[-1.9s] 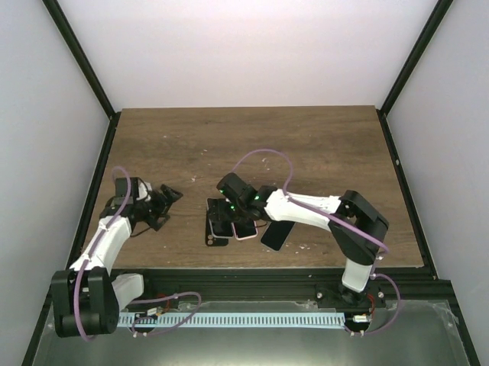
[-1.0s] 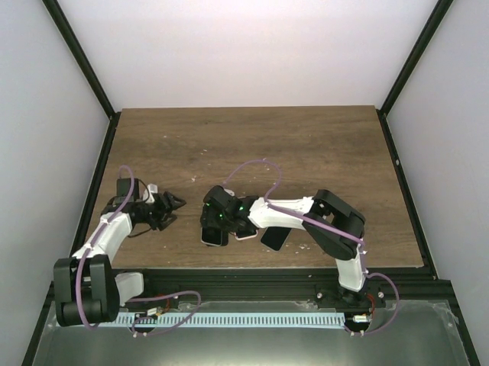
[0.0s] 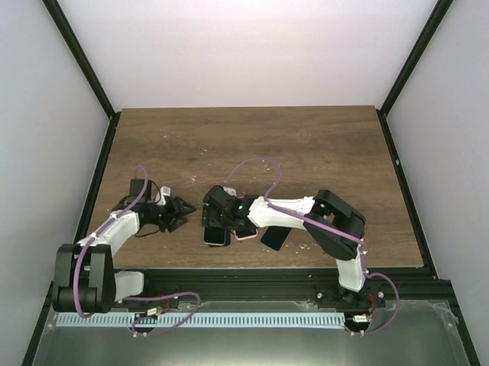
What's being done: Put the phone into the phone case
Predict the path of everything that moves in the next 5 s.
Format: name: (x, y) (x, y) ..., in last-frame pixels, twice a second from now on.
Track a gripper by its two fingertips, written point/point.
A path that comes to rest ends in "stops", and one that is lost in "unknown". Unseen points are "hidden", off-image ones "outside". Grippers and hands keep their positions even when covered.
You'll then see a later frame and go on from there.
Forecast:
robot's left gripper: (187, 219)/(195, 208) (194, 224)/(199, 218) (198, 229)/(202, 225) (200, 232)/(203, 230) (202, 234)/(204, 233) (195, 229)/(200, 225) (203, 228)/(205, 226) (202, 228)/(205, 226) (197, 229)/(202, 225) (200, 230)/(203, 227) (201, 231)/(204, 227)
robot's right gripper: (203, 218)/(226, 221) (216, 220)/(230, 221) (217, 222)/(230, 223) (221, 227)/(231, 228) (218, 229)/(228, 230) (217, 228)/(227, 230) (217, 227)/(227, 229) (216, 227)/(225, 230) (213, 226)/(221, 230) (211, 223)/(219, 227) (210, 225)/(215, 228)

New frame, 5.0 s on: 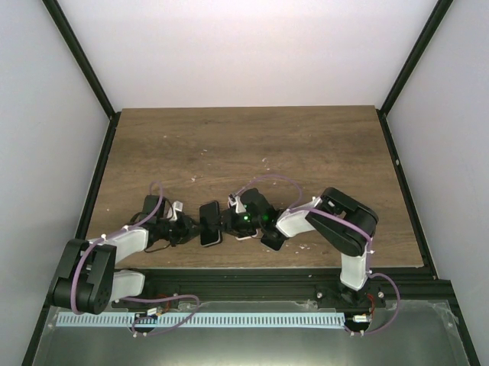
silver-edged black phone: (210, 223) (211, 224) (213, 208) (216, 207) (216, 212) (217, 211) (218, 207) (221, 195) stops
black phone case: (211, 224) (211, 225) (214, 208) (216, 207) (216, 212) (217, 211) (218, 207) (221, 195) stops
robot's left gripper: (201, 231)/(204, 227) (200, 233)/(206, 226) (194, 210)/(204, 199) (203, 203)/(204, 196) (204, 200)/(203, 196) (207, 198)/(207, 197) (207, 204)/(207, 198) (209, 215)/(208, 212) stops
robot's right gripper: (210, 225)/(215, 228) (213, 229)/(215, 230) (218, 213)/(220, 213) (222, 214)/(223, 214) (224, 218)/(224, 218) (222, 222)/(222, 222) (221, 215)/(222, 215) (221, 198)/(222, 198) (220, 198)/(222, 200) (219, 208)/(222, 213) (222, 214)/(222, 215)

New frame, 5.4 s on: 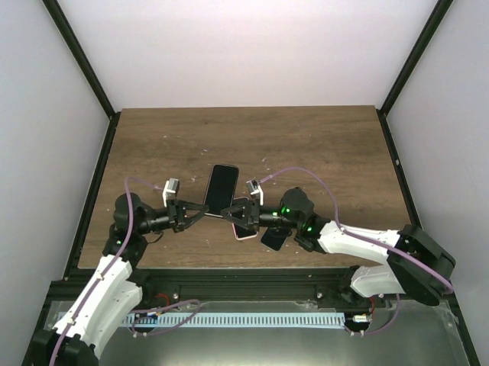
silver-edged black phone: (221, 191) (220, 197) (219, 204) (220, 203) (222, 202) (222, 199) (223, 196) (217, 199) (208, 205) (205, 209) (205, 211)
black phone case: (221, 191) (220, 197) (219, 204) (220, 203) (222, 202) (222, 199) (223, 196) (217, 200) (208, 206) (205, 210) (205, 211)
robot's left gripper: (209, 210)/(209, 209) (208, 207)/(210, 203) (207, 193)/(209, 191) (207, 190)/(208, 190) (203, 204)/(206, 199) (207, 213)/(208, 206) (207, 208)/(207, 208) (204, 207)/(204, 206) (195, 214)/(196, 213) (185, 216)/(194, 208) (167, 188)/(187, 178)
robot's right gripper: (221, 214)/(222, 215) (224, 218)/(224, 219) (223, 232)/(223, 232) (223, 234)/(223, 234) (225, 226)/(226, 226) (223, 219)/(224, 220) (221, 216)/(222, 217) (230, 214)/(237, 218) (244, 210)/(256, 213) (254, 211)/(271, 215) (273, 194)/(295, 199)

